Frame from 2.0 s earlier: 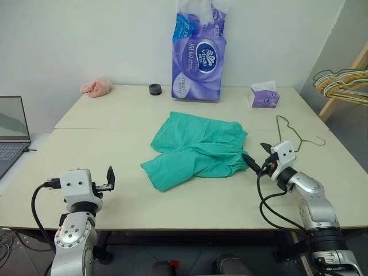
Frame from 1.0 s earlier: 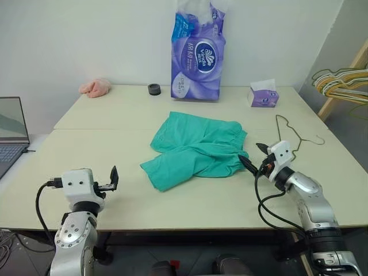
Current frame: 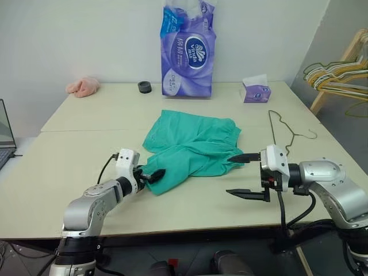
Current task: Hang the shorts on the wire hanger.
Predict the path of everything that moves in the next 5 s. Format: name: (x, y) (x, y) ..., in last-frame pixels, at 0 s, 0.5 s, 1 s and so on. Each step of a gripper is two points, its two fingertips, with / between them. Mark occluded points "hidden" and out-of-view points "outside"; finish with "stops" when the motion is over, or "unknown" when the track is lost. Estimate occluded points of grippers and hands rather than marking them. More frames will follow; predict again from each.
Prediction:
teal shorts: (190, 148) (190, 147) (187, 150) (184, 151) (182, 153) (182, 153) (184, 156) (185, 157) (184, 158) (132, 34) (168, 128)
green wire hanger: (286, 134) (284, 133) (281, 130) (277, 129) (277, 129) (277, 129) (276, 129) (276, 129) (276, 129) (271, 119) (268, 127)
left gripper: (148, 164)/(166, 170) (160, 166)/(168, 168) (162, 174)/(166, 175) (160, 174)/(163, 175) (148, 158)/(164, 165) (150, 168)/(170, 177) (152, 175)/(174, 185) (164, 174)/(168, 176) (152, 141)/(155, 143) outside (135, 180)/(137, 182)
right gripper: (225, 190)/(227, 160) (230, 179)/(234, 151) (224, 167)/(227, 144) (221, 158)/(224, 149) (222, 159)/(223, 154) (222, 161)/(224, 156) (225, 164)/(226, 160) (225, 161)/(226, 157) (221, 147)/(222, 144) outside (211, 147)/(211, 143)

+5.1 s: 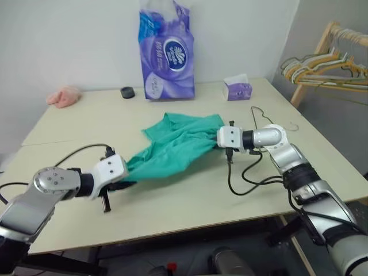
teal shorts: (175, 147) (179, 169) (185, 181) (188, 189) (188, 195) (189, 198) (190, 199) (187, 197) stops
green wire hanger: (268, 129) (273, 132) (274, 131) (275, 131) (275, 130) (275, 129) (275, 128) (272, 126) (270, 126) (269, 127) (261, 130)
left gripper: (135, 180)/(137, 182) (139, 213)/(142, 215) (138, 230)/(141, 232) (139, 244)/(142, 246) (146, 235)/(146, 255) (147, 196)/(153, 221) (141, 143)/(159, 159) (150, 147)/(160, 170) (151, 145)/(161, 168) (149, 143)/(160, 165) (145, 141)/(157, 161)
right gripper: (211, 147)/(211, 143) (222, 171)/(222, 167) (231, 193)/(231, 189) (237, 208)/(237, 198) (242, 223)/(233, 199) (244, 190)/(242, 167) (242, 126)/(262, 115) (260, 135)/(278, 133) (264, 140)/(274, 139) (268, 144)/(271, 142) (266, 148)/(269, 146)

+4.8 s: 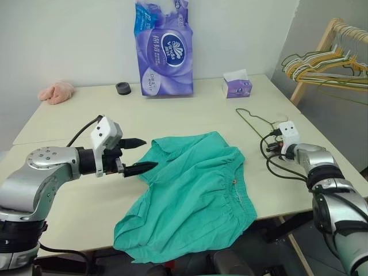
green wire hanger: (266, 128) (254, 133) (254, 136) (253, 136) (253, 136) (254, 133) (243, 122) (242, 128) (237, 127) stops
left gripper: (147, 143)/(159, 163) (141, 140)/(155, 156) (148, 143)/(161, 161) (160, 143)/(170, 165) (158, 142)/(167, 164) (149, 135)/(161, 155) (132, 122)/(149, 135) (141, 128)/(155, 141) (151, 132)/(162, 149) stops
right gripper: (267, 147)/(270, 144) (265, 151)/(268, 148) (259, 159)/(270, 147) (258, 143)/(275, 136) (260, 145)/(273, 141) (263, 141)/(268, 138) (253, 117)/(257, 115) (248, 125)/(254, 121) (254, 138)/(267, 128) (251, 143)/(264, 131) (247, 148)/(259, 135)

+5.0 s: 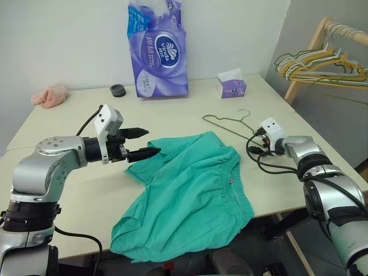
green wire hanger: (236, 127) (238, 128) (246, 134) (246, 137) (246, 136) (248, 136) (253, 134) (255, 132) (216, 121) (185, 119) (178, 136)
left gripper: (148, 132)/(161, 150) (149, 133)/(161, 151) (152, 136)/(163, 154) (157, 135)/(168, 153) (159, 132)/(170, 150) (159, 131)/(170, 149) (158, 130)/(169, 149) (154, 128)/(166, 145) (146, 127)/(159, 138) (148, 137)/(159, 145) (157, 155)/(162, 160)
right gripper: (247, 148)/(259, 135) (250, 154)/(261, 142) (265, 169)/(272, 156) (260, 158)/(268, 147) (264, 148)/(276, 139) (265, 149)/(276, 142) (267, 152)/(273, 147) (268, 152)/(271, 150) (242, 130)/(243, 127) (221, 118)/(220, 115) (211, 125)/(211, 122)

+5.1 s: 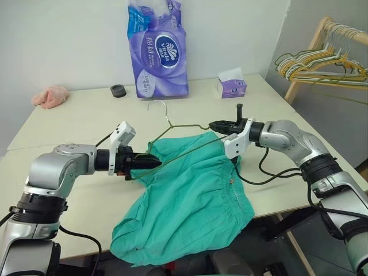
green wire hanger: (177, 140) (176, 141) (172, 136) (169, 138) (170, 141) (170, 141) (172, 144) (168, 149) (177, 144) (177, 134) (179, 144)
left gripper: (159, 159)/(163, 163) (159, 159)/(163, 163) (154, 151)/(159, 156) (151, 159)/(158, 167) (154, 158)/(159, 160) (159, 171)/(164, 175) (165, 174)/(168, 176) (160, 170)/(164, 172) (155, 161)/(157, 164) (158, 155)/(159, 158) (160, 167)/(161, 170)
right gripper: (209, 126)/(209, 124) (209, 124)/(208, 121) (208, 119)/(207, 116) (205, 119)/(204, 116) (205, 124)/(204, 121) (204, 121)/(203, 119) (205, 122)/(205, 119) (205, 134)/(205, 124) (223, 152)/(225, 125) (222, 152)/(224, 126) (225, 151)/(226, 125)

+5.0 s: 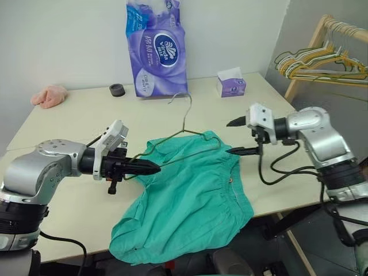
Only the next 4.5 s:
green wire hanger: (179, 144) (185, 146) (187, 147) (192, 155) (210, 160) (238, 166) (266, 172) (269, 176) (261, 173) (253, 170)
left gripper: (160, 167)/(161, 170) (165, 169)/(166, 172) (168, 171)/(169, 174) (167, 175)/(168, 178) (165, 171)/(167, 178) (161, 162)/(166, 175) (157, 154)/(164, 172) stops
right gripper: (225, 151)/(226, 125) (219, 159)/(216, 134) (217, 165)/(213, 147) (218, 167)/(218, 161) (235, 175)/(236, 172) (260, 189)/(260, 187) (284, 204)/(285, 201) (287, 212)/(288, 209) (275, 208)/(276, 206) (263, 205)/(265, 202)

